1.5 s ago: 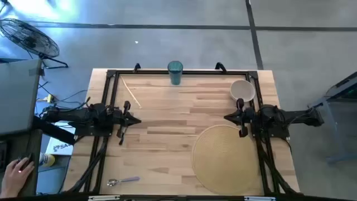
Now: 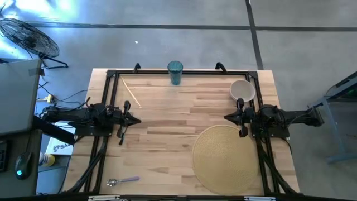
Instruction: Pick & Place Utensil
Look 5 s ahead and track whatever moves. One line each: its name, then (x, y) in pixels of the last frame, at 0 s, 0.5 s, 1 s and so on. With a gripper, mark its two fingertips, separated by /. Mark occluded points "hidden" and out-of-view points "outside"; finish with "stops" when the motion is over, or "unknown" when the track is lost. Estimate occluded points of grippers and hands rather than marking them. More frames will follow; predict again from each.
robot's right gripper: (224, 117)/(224, 117) (224, 117)/(224, 117) (228, 105)/(228, 104) (225, 99)/(225, 99) (229, 97)/(230, 96) (230, 96)/(235, 94) (232, 94)/(236, 92) (230, 94)/(233, 93) (234, 97)/(236, 96) (234, 99)/(234, 99) (232, 100)/(232, 100)

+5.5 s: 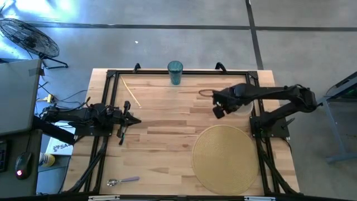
white bowl: (240, 104) (236, 125) (233, 147) (230, 156) stops
robot's right gripper: (228, 110)/(228, 110) (226, 143)/(226, 143) (220, 160)/(220, 160) (220, 163)/(220, 162) (219, 164)/(220, 163) (219, 164)/(221, 162) (214, 163)/(218, 159) (198, 145)/(202, 140) (186, 128)/(190, 123) (178, 108)/(185, 100) (171, 95)/(181, 86)

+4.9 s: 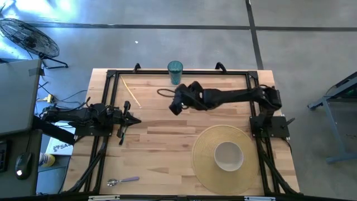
teal plastic cup: (175, 73) (176, 72) (176, 71) (176, 71) (176, 71) (176, 70) (175, 70) (174, 70) (174, 70) (170, 71) (166, 72)
robot's right gripper: (174, 98)/(183, 89) (169, 85)/(179, 76) (172, 81)/(182, 73) (173, 82)/(184, 75) (172, 83)/(184, 79) (173, 80)/(184, 75) (170, 79)/(181, 74) (170, 81)/(182, 77) (169, 79)/(180, 74) (166, 79)/(177, 73) (163, 79)/(172, 72)

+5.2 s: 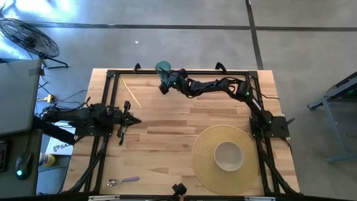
teal plastic cup: (165, 72) (164, 71) (163, 70) (163, 70) (163, 70) (163, 70) (163, 70) (163, 70) (163, 71) (165, 71) (172, 72)
robot's right gripper: (161, 80)/(170, 73) (161, 80)/(171, 73) (161, 80)/(171, 72) (162, 79)/(173, 71) (161, 82)/(169, 71) (161, 76)/(163, 62) (160, 80)/(160, 67) (162, 78)/(163, 68) (162, 75)/(162, 70) (163, 72)/(163, 71) (168, 72)/(168, 71)

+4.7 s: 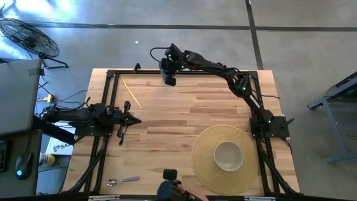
teal plastic cup: (166, 70) (176, 73) (186, 75) (192, 77) (192, 78) (191, 78) (191, 78) (191, 78) (191, 78) (190, 77) (188, 76)
robot's right gripper: (164, 72)/(164, 71) (170, 73)/(170, 73) (181, 74)/(181, 74) (189, 79)/(189, 79) (188, 81)/(189, 78) (191, 77)/(194, 69) (204, 84)/(208, 77) (194, 89)/(201, 81) (189, 89)/(196, 80) (187, 87)/(195, 78) (182, 84)/(190, 76)

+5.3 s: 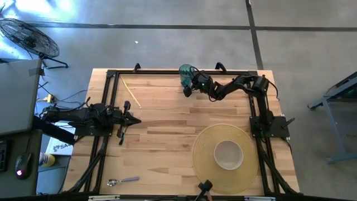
teal plastic cup: (186, 75) (190, 78) (210, 93) (218, 109) (218, 121) (217, 126) (213, 126) (210, 125) (209, 126) stops
robot's right gripper: (181, 82)/(189, 75) (185, 84)/(191, 76) (206, 100)/(211, 91) (214, 119)/(213, 108) (216, 132)/(212, 121) (215, 135)/(209, 123) (215, 138)/(208, 126) (206, 133)/(201, 121) (205, 134)/(200, 123) (208, 137)/(202, 127) (208, 137)/(202, 126)

